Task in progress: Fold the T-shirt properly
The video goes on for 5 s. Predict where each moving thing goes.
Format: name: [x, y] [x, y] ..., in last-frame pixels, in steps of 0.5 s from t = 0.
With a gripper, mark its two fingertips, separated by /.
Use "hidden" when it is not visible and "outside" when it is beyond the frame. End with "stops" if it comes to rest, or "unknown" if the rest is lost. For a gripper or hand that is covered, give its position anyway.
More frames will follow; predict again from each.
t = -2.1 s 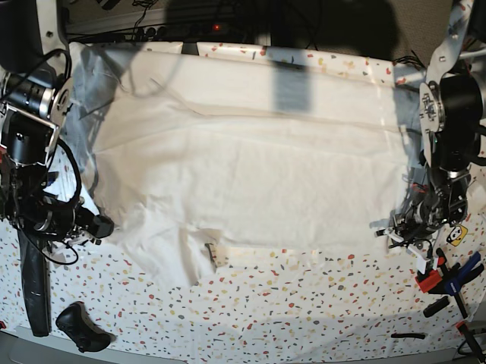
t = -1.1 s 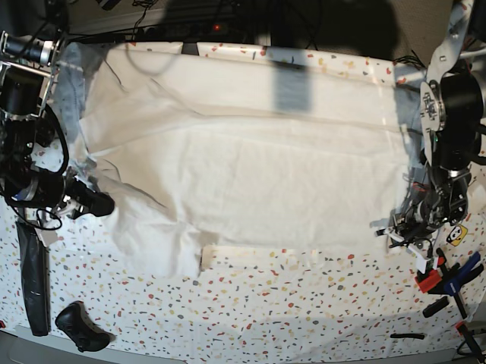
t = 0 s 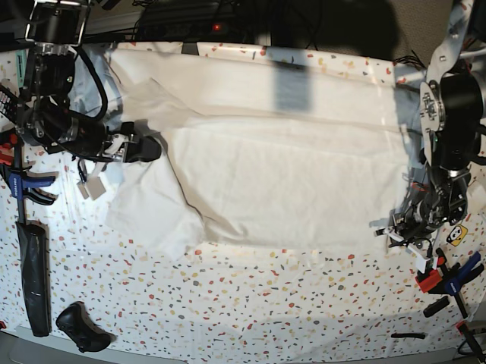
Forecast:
white T-shirt: [247, 152] [247, 152] [247, 152] [247, 152] [247, 152] [246, 155] [247, 157] [246, 160] [249, 163] [254, 166] [257, 164]
robot's left gripper: [383, 232]/[381, 232] [383, 233]/[381, 233] [382, 233]/[380, 233] [382, 233]/[380, 233] [382, 233]/[380, 233] [379, 234]/[378, 234] [405, 242]/[403, 242] [402, 253]/[400, 254] [416, 259]/[415, 260] [423, 272]/[422, 273] [419, 254]/[417, 254]
robot's right gripper: [159, 163]/[147, 168] [96, 210]/[82, 212] [102, 234]/[86, 227] [125, 229]/[111, 221] [123, 236]/[123, 236] [114, 258]/[114, 258] [116, 277]/[116, 277] [93, 283]/[93, 283] [105, 278]/[104, 278] [139, 262]/[138, 262] [156, 257]/[155, 257]

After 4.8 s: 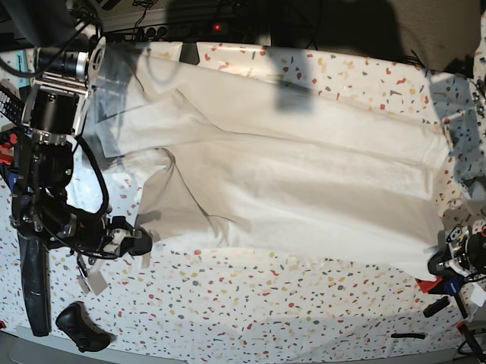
white T-shirt: [257, 166] [257, 161] [256, 156] [253, 146] [246, 133] [241, 125] [238, 123] stops
robot's left gripper: [428, 267]/[427, 267] [418, 258]/[416, 258] [430, 225]/[429, 225] [434, 211]/[432, 211] [434, 212]/[432, 212] [425, 183]/[423, 183] [425, 182]/[423, 182] [423, 182]/[412, 182] [434, 189]/[419, 188] [419, 163]/[402, 165] [404, 156]/[400, 157]
robot's right gripper: [147, 256]/[147, 256] [160, 239]/[160, 239] [148, 226]/[147, 226] [135, 194]/[135, 194] [75, 169]/[75, 169] [80, 141]/[80, 141] [80, 124]/[79, 124] [87, 116]/[80, 116] [93, 122]/[79, 121] [93, 122]/[79, 122] [110, 124]/[97, 124]

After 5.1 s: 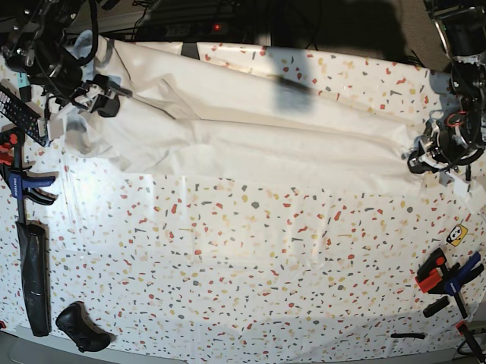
white T-shirt: [234, 123] [233, 123] [233, 123] [234, 125] [228, 126] [212, 124] [201, 121] [192, 118] [189, 117] [183, 116] [182, 116]
robot's left gripper: [404, 156]/[400, 157] [405, 157]/[401, 158] [403, 158]/[399, 158] [409, 172]/[407, 172] [399, 209]/[396, 208] [348, 202]/[345, 199] [312, 182]/[309, 181] [247, 161]/[243, 158] [241, 160]/[236, 158] [208, 147]/[197, 137] [203, 150]/[203, 149]
robot's right gripper: [114, 124]/[100, 123] [106, 119]/[93, 118] [102, 112]/[88, 110] [102, 113]/[89, 111] [103, 115]/[90, 113] stops

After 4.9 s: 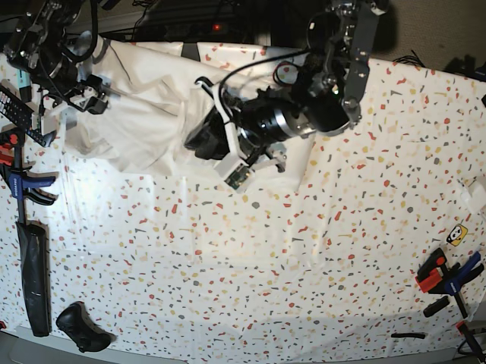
white T-shirt: [182, 116] [182, 116] [181, 117] [180, 120] [180, 121] [197, 131] [194, 161] [183, 196] [200, 205] [219, 207] [222, 208]
robot's left gripper: [193, 147]/[185, 139] [273, 153]/[264, 147] [279, 137]/[271, 133] [281, 151]/[273, 147] [281, 151]/[273, 146] [280, 150]/[277, 148] [276, 155]/[275, 154] [246, 162]/[246, 162] [241, 146]/[241, 146] [229, 155]/[228, 155] [245, 168]/[245, 168]
robot's right gripper: [105, 117]/[92, 115] [105, 117]/[92, 115] [105, 122]/[94, 121] [47, 112]/[36, 110] [85, 106]/[72, 102] [132, 136]/[123, 133] [107, 207]/[103, 206] [120, 241]/[115, 241] [154, 265]/[149, 266] [233, 241]/[228, 244] [240, 245]/[235, 248]

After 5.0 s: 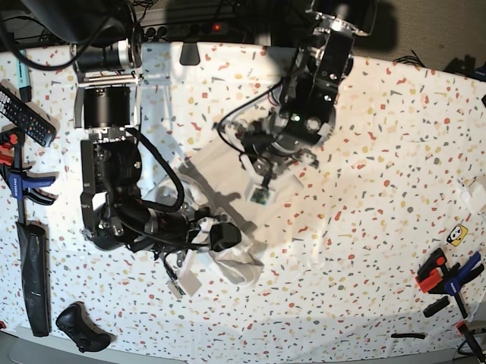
white T-shirt: [222, 209] [223, 206] [243, 204] [254, 205] stops
robot's left gripper: [242, 164]/[242, 164] [268, 144]/[268, 144] [256, 139]/[256, 139] [265, 139]/[265, 138] [328, 140]/[328, 140] [320, 199]/[320, 199] [236, 180]/[236, 180] [227, 176]/[227, 176] [229, 158]/[228, 158] [210, 170]/[210, 170] [188, 134]/[188, 134]
robot's right gripper: [239, 245]/[235, 248] [240, 245]/[236, 248] [271, 240]/[266, 243] [285, 220]/[276, 226] [288, 228]/[279, 234] [247, 270]/[247, 270] [213, 241]/[213, 241] [222, 251]/[221, 251] [249, 269]/[249, 269] [243, 276]/[243, 276] [234, 279]/[234, 279]

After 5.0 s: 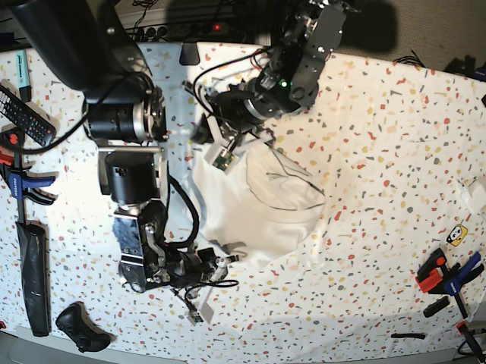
white T-shirt: [254, 202] [257, 205] [261, 218] [265, 232] [268, 240] [268, 240] [270, 242] [272, 244] [273, 245] [273, 246] [289, 265]
robot's left gripper: [191, 138]/[191, 138] [212, 154]/[212, 154] [265, 196]/[265, 196] [256, 245]/[256, 245] [225, 232]/[225, 232] [205, 183]/[205, 183] [296, 205]/[296, 205] [253, 245]/[253, 245] [197, 178]/[197, 178] [223, 195]/[223, 195] [279, 213]/[279, 213]
robot's right gripper: [233, 278]/[232, 278] [220, 253]/[219, 253] [194, 221]/[194, 221] [225, 213]/[225, 213] [165, 270]/[164, 271] [187, 290]/[186, 290] [151, 280]/[151, 280] [149, 283]/[149, 283] [149, 281]/[148, 281] [148, 280]/[148, 280] [147, 271]/[147, 271]

